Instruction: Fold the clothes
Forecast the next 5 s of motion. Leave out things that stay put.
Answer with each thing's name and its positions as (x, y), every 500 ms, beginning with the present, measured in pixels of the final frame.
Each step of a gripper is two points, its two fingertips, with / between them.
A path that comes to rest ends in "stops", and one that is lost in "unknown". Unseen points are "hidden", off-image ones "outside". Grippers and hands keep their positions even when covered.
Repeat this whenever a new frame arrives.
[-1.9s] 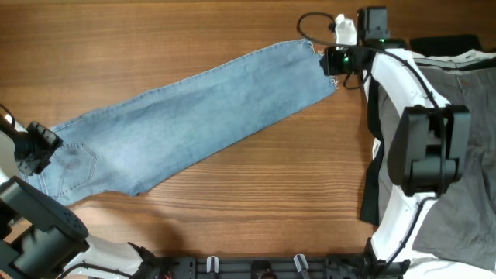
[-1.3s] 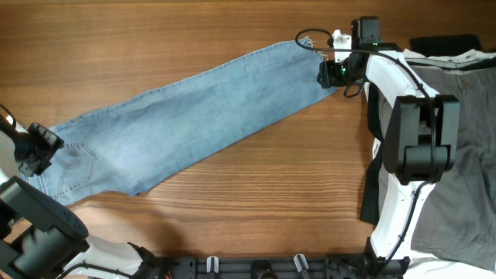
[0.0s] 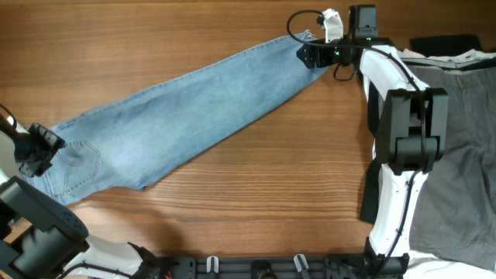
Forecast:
blue denim jeans: (171, 119) (171, 119) (167, 119) (164, 118) (160, 118) (173, 117) (186, 115) (196, 113) (203, 109) (210, 105) (212, 105)
robot's left gripper: (52, 162)/(64, 146) (53, 172)/(64, 156) (38, 201)/(42, 183) (54, 206)/(57, 183) (58, 192)/(64, 171) (45, 182)/(52, 163) (59, 137)/(75, 121) (83, 130)/(99, 116) (87, 141)/(104, 124) (93, 146)/(113, 130) (155, 116)/(175, 109)
robot's right gripper: (298, 54)/(319, 49) (317, 49)/(318, 49) outside (311, 47)/(333, 44) (299, 60)/(305, 58) (372, 24)/(373, 24) (274, 15)/(275, 15) (176, 90)/(177, 90) (159, 95)/(188, 82) (290, 66)/(310, 63) (268, 94)/(287, 90)

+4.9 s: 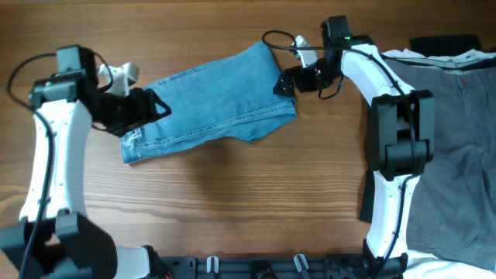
blue denim jeans: (212, 105) (212, 105) (237, 101) (253, 92) (242, 93) (227, 97) (225, 95) (223, 95) (223, 96) (211, 112) (198, 115)
robot's left gripper: (148, 120)/(168, 112) (189, 102)/(193, 101) (228, 104)/(239, 96) (198, 92)/(211, 81) (180, 105)/(196, 94) (180, 113)/(180, 113) (189, 116)/(189, 116) (172, 111)/(174, 109) (218, 120)/(219, 120) (195, 135)/(201, 133) (172, 138)/(183, 133)
robot's right gripper: (274, 92)/(296, 87) (271, 97)/(272, 97) (301, 73)/(301, 73) (274, 57)/(275, 56) (242, 85)/(243, 85) (219, 92)/(220, 92) (187, 110)/(196, 103) (249, 96)/(249, 96) (243, 125)/(243, 125) (250, 108)/(250, 108) (229, 143)/(229, 143)

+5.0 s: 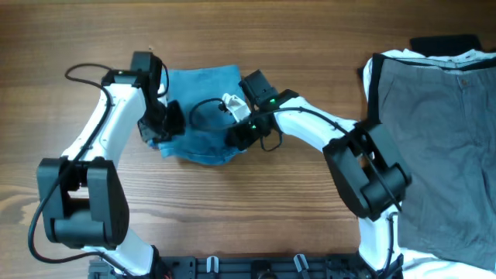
blue denim jeans: (198, 115) (199, 113) (200, 111) (202, 113) (198, 113) (134, 103) (85, 90) (104, 68) (119, 50) stops
robot's left gripper: (172, 138)/(183, 133) (172, 142)/(182, 135) (165, 89)/(174, 84) (124, 99)/(154, 82) (163, 110)/(182, 102) (188, 111)/(188, 110) (66, 118)/(66, 117) (114, 87)/(107, 62) (92, 109)/(112, 82) (89, 126)/(140, 127) (102, 125)/(152, 129)
robot's right gripper: (229, 143)/(229, 143) (239, 111)/(239, 110) (238, 118)/(239, 118) (239, 127)/(248, 123) (246, 118)/(250, 116) (254, 119)/(256, 118) (257, 110)/(260, 109) (258, 104)/(263, 103) (267, 55)/(286, 52) (345, 95)/(395, 82) (353, 145)/(401, 130)

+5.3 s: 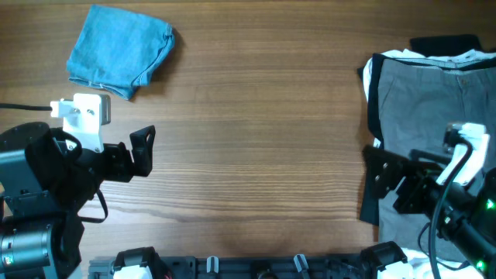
robot's left gripper: (102, 125)/(152, 129) (103, 125)/(153, 130) (103, 125)/(153, 130) (103, 125)/(153, 130) (103, 125)/(153, 130) (105, 155)/(157, 162) (140, 147)/(177, 150) stops
robot's right gripper: (366, 145)/(410, 149) (419, 137)/(460, 158) (361, 137)/(401, 138) (353, 141)/(389, 142) stops

